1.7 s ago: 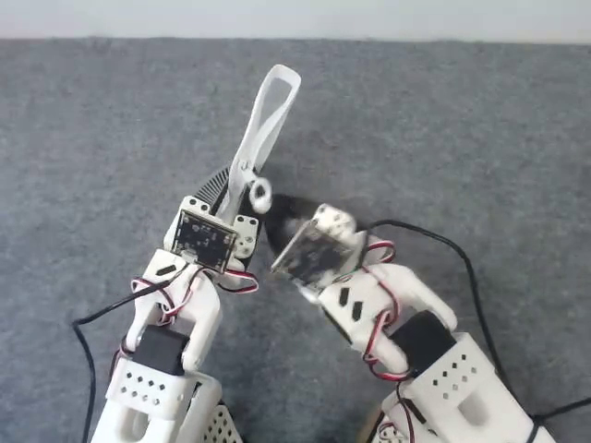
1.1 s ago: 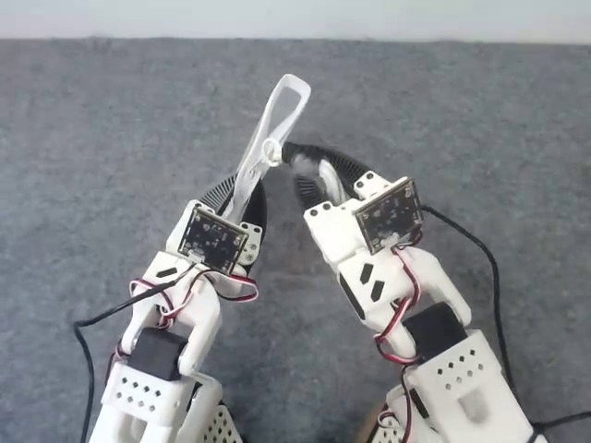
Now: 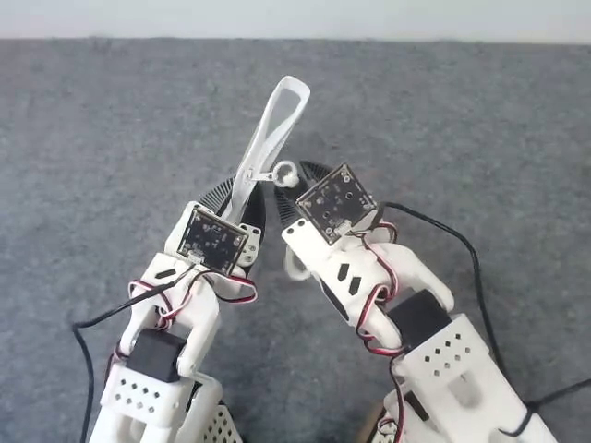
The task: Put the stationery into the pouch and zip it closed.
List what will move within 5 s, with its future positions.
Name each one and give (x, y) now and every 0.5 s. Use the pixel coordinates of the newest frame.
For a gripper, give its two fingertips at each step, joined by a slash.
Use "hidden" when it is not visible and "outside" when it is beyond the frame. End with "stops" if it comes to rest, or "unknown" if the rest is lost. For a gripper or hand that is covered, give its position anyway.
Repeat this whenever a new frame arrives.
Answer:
white mesh zipper pouch: (260, 158) (260, 158) (260, 158) (258, 157) (260, 158) (261, 157) (260, 155) (262, 150) (268, 148) stops
right gripper: (275, 175)/(290, 162) (272, 170)/(293, 152) (267, 165)/(291, 143) (258, 170)/(276, 151) (262, 168)/(273, 156) (272, 147)/(284, 136) (278, 124)/(291, 114) (294, 103)/(307, 96) (322, 85)/(335, 80) (320, 63)/(334, 57) (322, 59)/(335, 54)

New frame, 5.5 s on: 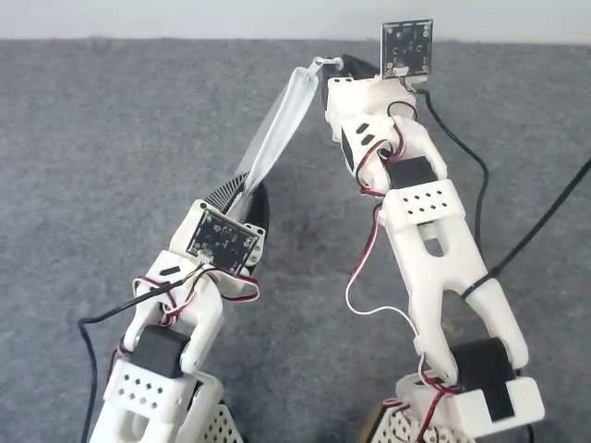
white mesh zipper pouch: (273, 144) (293, 145) (313, 145) (328, 156) (353, 193) (363, 208) stops
green and white marker: hidden hidden hidden (309, 145) (330, 176) (338, 188) stops
dark blue pen: hidden hidden hidden (306, 157) (325, 187) (332, 198) stops
pale blue and peach pen: hidden hidden hidden (309, 167) (324, 197) (330, 209) stops
left gripper: (252, 171)/(259, 174) (247, 174)/(253, 176) (241, 176)/(246, 179) (237, 179)/(242, 181) (237, 178)/(242, 181) (237, 178)/(242, 181) (230, 175)/(235, 177) (216, 173)/(221, 174) (197, 175)/(201, 176) (205, 180)/(227, 182) (201, 215)/(226, 216)
right gripper: (329, 60)/(341, 55) (353, 71)/(364, 67) (377, 82)/(388, 78) (384, 99)/(397, 95) (367, 119)/(395, 114) (361, 128)/(379, 125) (361, 143)/(369, 142) (364, 177)/(371, 174) (367, 192)/(373, 190) (399, 199)/(405, 198) (406, 235)/(413, 234)

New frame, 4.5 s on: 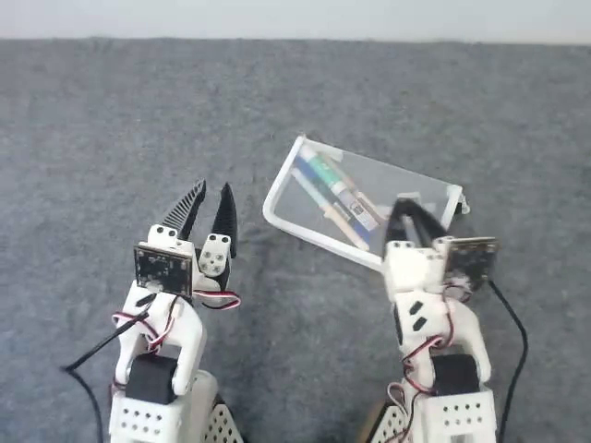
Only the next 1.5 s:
left gripper: (205, 180)/(227, 182) (201, 215)/(226, 216) (198, 249)/(224, 251) (195, 277)/(223, 279)
right gripper: (399, 199)/(405, 198) (406, 235)/(413, 234) (412, 271)/(421, 269) (417, 299)/(428, 297)

